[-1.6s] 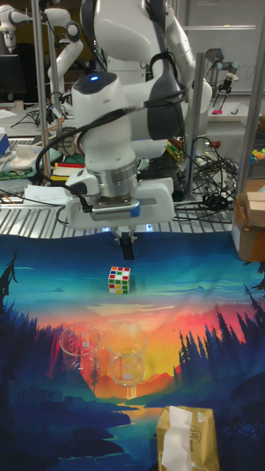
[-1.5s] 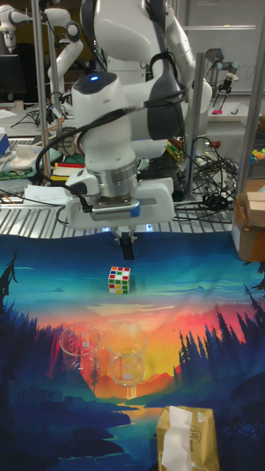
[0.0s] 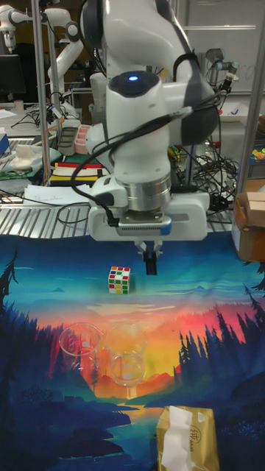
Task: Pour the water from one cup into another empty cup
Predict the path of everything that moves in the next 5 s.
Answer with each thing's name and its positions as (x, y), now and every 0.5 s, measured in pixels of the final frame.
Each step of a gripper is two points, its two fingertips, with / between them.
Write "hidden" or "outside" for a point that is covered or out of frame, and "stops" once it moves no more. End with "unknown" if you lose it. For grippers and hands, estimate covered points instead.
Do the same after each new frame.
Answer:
robot gripper: (149, 274)/(154, 274) (150, 275)/(155, 276) (151, 276)/(156, 277) (151, 278)/(156, 279) (152, 281)/(157, 281) (153, 290)/(158, 290) (155, 310)/(160, 311) (151, 322)/(157, 322) (148, 328)/(154, 328) (146, 334)/(152, 334) (144, 340)/(149, 340)

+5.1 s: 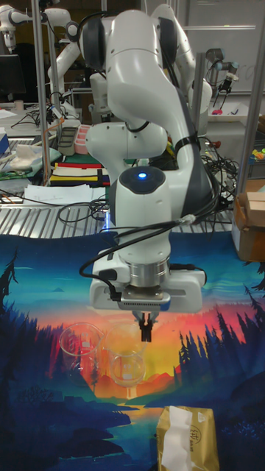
robot gripper: (144, 341)/(149, 341) (140, 341)/(153, 342) (135, 341)/(157, 343) (130, 341)/(162, 343) (124, 341)/(169, 343) (125, 342)/(171, 345) (126, 343)/(171, 346) (126, 345)/(171, 347) (128, 346)/(171, 348) (134, 347)/(166, 349) (139, 348)/(162, 349)

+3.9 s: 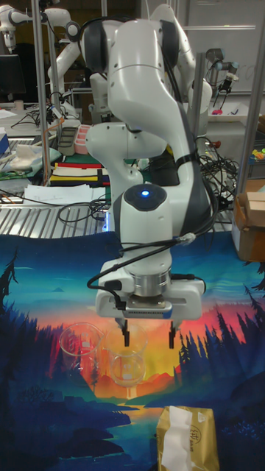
clear glass beaker: (126, 356) (126, 356) (126, 356) (127, 355) (129, 353) (131, 352) (134, 344) (136, 335) (137, 328) (133, 324) (133, 326)
robot gripper: (127, 346)/(171, 348) (132, 347)/(167, 349) (138, 348)/(163, 349) (142, 348)/(160, 349) (145, 348)/(157, 349) (148, 348)/(154, 348) (149, 340)/(156, 340) (151, 332)/(157, 332) (151, 324)/(157, 325) (146, 320)/(152, 321) (145, 321)/(152, 321)

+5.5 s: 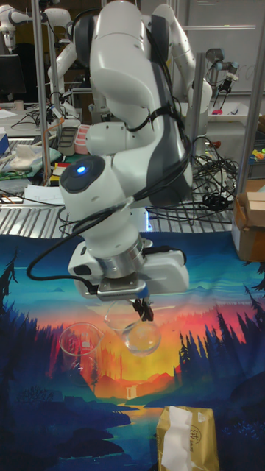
clear glass beaker: (132, 327) (132, 328) (131, 328) (129, 329) (126, 329) (124, 328) (123, 327) (124, 324) (123, 323) (124, 322) (125, 321)
robot gripper: (144, 321)/(151, 320) (142, 320)/(149, 319) (140, 320)/(147, 319) (137, 320)/(143, 318) (132, 320)/(139, 318) (128, 319)/(134, 317) (126, 318)/(132, 315) (125, 316)/(131, 313) (124, 315)/(130, 312) (123, 314)/(129, 311) (123, 313)/(129, 309)

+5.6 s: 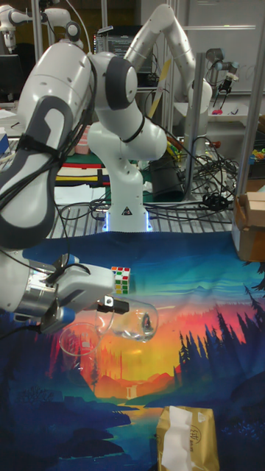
clear glass beaker: (127, 319) (126, 317) (126, 315) (126, 314) (126, 314) (126, 314) (127, 314) (126, 314) (124, 314) (120, 314) (120, 315)
robot gripper: (123, 311)/(129, 308) (123, 309)/(128, 306) (122, 308)/(127, 304) (122, 307)/(127, 303) (122, 307)/(127, 303) (122, 307)/(127, 303) (122, 306)/(126, 303) (121, 307)/(125, 303) (118, 308)/(122, 304) (114, 308)/(118, 305) (113, 308)/(117, 305)

